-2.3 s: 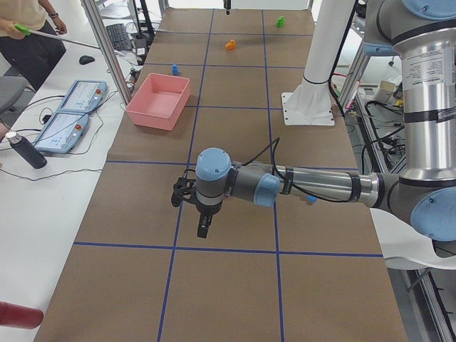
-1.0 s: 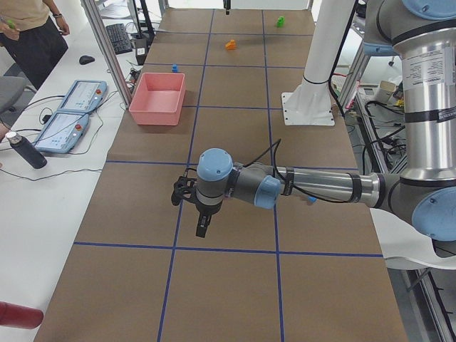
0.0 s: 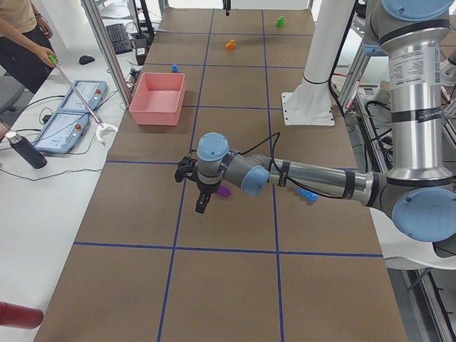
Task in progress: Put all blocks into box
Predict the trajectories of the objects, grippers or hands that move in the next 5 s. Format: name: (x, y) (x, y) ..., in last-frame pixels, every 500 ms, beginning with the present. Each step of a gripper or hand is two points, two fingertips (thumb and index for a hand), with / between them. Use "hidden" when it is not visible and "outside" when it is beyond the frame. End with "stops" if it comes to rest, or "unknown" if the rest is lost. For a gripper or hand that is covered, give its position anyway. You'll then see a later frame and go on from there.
purple block: (222, 192) (222, 192) (222, 192) (221, 192) (211, 163) (196, 122) (187, 107) (179, 95) (172, 93) (168, 107) (166, 106)
orange block: (230, 45) (230, 45) (230, 45) (230, 45) (230, 45) (230, 45) (230, 45) (230, 46) (228, 47) (214, 50) (180, 62)
hand on the left: (56, 57)/(55, 66) (45, 69)/(43, 77) (34, 82)/(32, 88) (33, 89)/(30, 95) (25, 91)/(22, 97) (12, 90)/(10, 95) (22, 77)/(21, 83) (37, 65)/(38, 71) (57, 57)/(60, 61) (83, 55)/(89, 58) (86, 55)/(94, 58)
hand on the right: (46, 33)/(49, 38) (42, 46)/(47, 51) (38, 59)/(45, 65) (39, 67)/(45, 73) (30, 70)/(38, 72) (17, 72)/(29, 69) (22, 67)/(32, 66) (31, 61)/(38, 61) (43, 55)/(49, 55) (64, 46)/(73, 45) (99, 31)/(106, 30)
robot's left gripper: (202, 212)/(210, 192) (210, 197)/(219, 181) (213, 198)/(223, 183) (213, 196)/(219, 185) (213, 171)/(216, 165) (201, 127)/(202, 121) (187, 100)/(187, 94) (177, 89)/(176, 84) (170, 93)/(169, 88) (171, 96)/(171, 82) (192, 118)/(191, 101)
robot's right gripper: (228, 16)/(225, 10) (228, 19)/(225, 14) (229, 22)/(225, 17) (230, 23)/(226, 18) (226, 29)/(223, 23) (227, 41)/(225, 34) (229, 45)/(228, 38) (232, 48)/(230, 41) (231, 48)/(230, 45) (214, 50)/(214, 48) (180, 59)/(182, 56)

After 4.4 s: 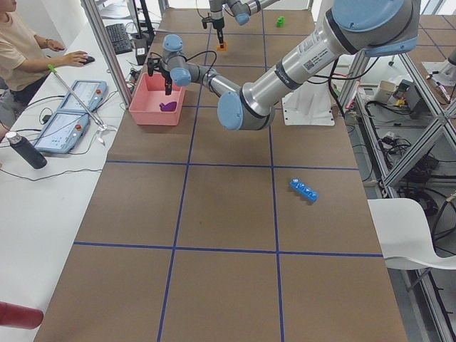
orange block: (222, 47) (187, 60) (166, 71) (168, 81) (170, 90) stops
long blue block: (304, 190) hidden hidden hidden (304, 190) (304, 190) (304, 190) (304, 188) (305, 185) (290, 165) (260, 127)
hand on the right: (57, 49)/(66, 48) (92, 34)/(99, 33) (114, 26)/(121, 24) (114, 28)/(122, 26) stops
robot's left gripper: (168, 95)/(168, 83) (187, 113)/(186, 96) (208, 135)/(206, 118) (234, 157)/(236, 140) (270, 178)/(275, 164) (290, 185)/(298, 173) (297, 194)/(304, 182) (301, 193)/(307, 182) (303, 189)/(305, 184) (286, 163)/(287, 158) (254, 124)/(255, 118)
robot's right gripper: (220, 49)/(220, 47) (187, 56)/(189, 54) (162, 76)/(165, 74) (161, 84)/(167, 81) (159, 77)/(169, 73) (158, 71)/(167, 68) (177, 41)/(184, 39) (214, 31)/(218, 28) (240, 26)/(240, 21) (268, 18)/(264, 13) (277, 16)/(270, 11)

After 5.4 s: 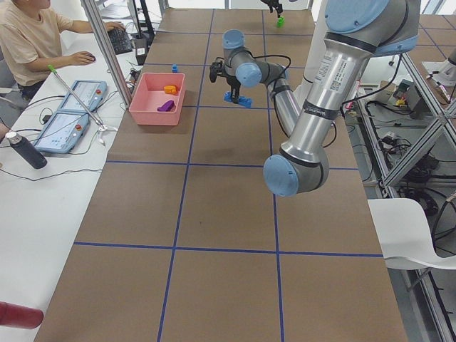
long blue block: (238, 100) (214, 89) (189, 79) (173, 79) (158, 82) (148, 84) hidden hidden hidden hidden hidden
green block: (280, 22) (280, 22) (280, 22) (279, 23) (277, 23) (270, 24) (249, 27) (220, 30) (192, 32) hidden hidden
hand on the right: (115, 29)/(125, 28) (115, 29)/(125, 28) (115, 29)/(125, 28) (115, 32)/(123, 31) (114, 35)/(122, 36) (114, 38)/(120, 39) (113, 37)/(119, 38) (114, 33)/(121, 32) (115, 28)/(124, 27) stops
robot's left gripper: (234, 102)/(235, 97) (201, 86)/(201, 80) (184, 82)/(185, 77) (177, 81)/(177, 76) (156, 83)/(156, 78) (147, 90)/(147, 85) (152, 93)/(152, 81) (156, 87)/(156, 73) (155, 107)/(158, 94) (158, 141)/(166, 126) (169, 166)/(177, 149)
robot's right gripper: (279, 17)/(272, 13) (281, 19)/(275, 15) (282, 21)/(276, 17) (284, 21)/(279, 19) (283, 22)/(281, 21) (274, 24)/(272, 23) (248, 28)/(247, 27) (208, 30)/(209, 29) (179, 45)/(181, 44) (168, 71)/(170, 69) (171, 86)/(173, 83)

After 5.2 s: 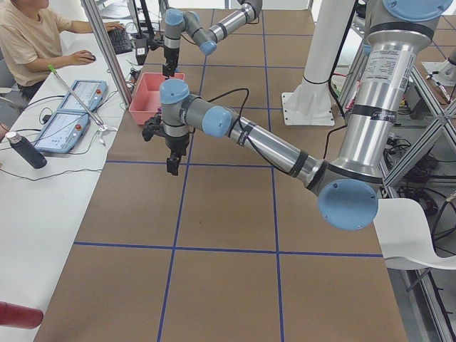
small blue block: (175, 70) (175, 70) (175, 70) (175, 70) (175, 70) (175, 70) (165, 61) (153, 49) (155, 67) (160, 81) (165, 95)
robot's left gripper: (174, 173)/(182, 155) (189, 183)/(196, 163) (199, 183)/(206, 163) (202, 182)/(208, 162) (203, 180)/(210, 160) (203, 179)/(210, 159) (203, 179)/(210, 159) (202, 179)/(209, 160) (202, 183)/(209, 162) (206, 192)/(213, 171) (210, 203)/(218, 181)
robot's right gripper: (169, 84)/(173, 80) (166, 59)/(172, 53) (179, 65)/(183, 58) (180, 75)/(182, 67) (177, 77)/(179, 68) (176, 76)/(177, 69) (171, 70)/(172, 67) (151, 50)/(153, 47) (155, 72)/(157, 70) (167, 66)/(173, 60) (195, 37)/(198, 30)

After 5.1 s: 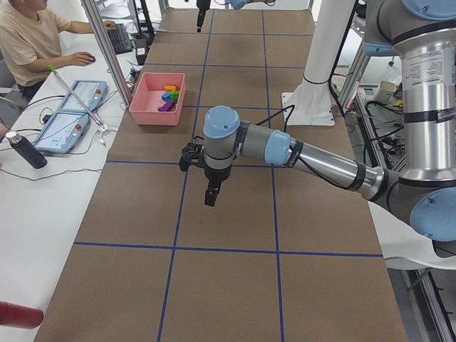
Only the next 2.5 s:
hand on the left: (86, 56)/(95, 58) (84, 55)/(91, 56) (77, 51)/(83, 53) (67, 45)/(72, 49) (68, 47)/(73, 51) (70, 50)/(74, 54)
hand on the right: (110, 28)/(116, 26) (110, 28)/(116, 27) (110, 28)/(116, 27) (110, 28)/(116, 27) (91, 34)/(97, 35) (71, 41)/(77, 43)
robot's left gripper: (211, 204)/(219, 182) (217, 212)/(223, 189) (219, 227)/(223, 203) (220, 238)/(222, 213) (218, 239)/(221, 213) (216, 235)/(219, 209)
robot's right gripper: (199, 33)/(201, 25) (223, 5)/outside outside (235, 6)/(235, 0) stops

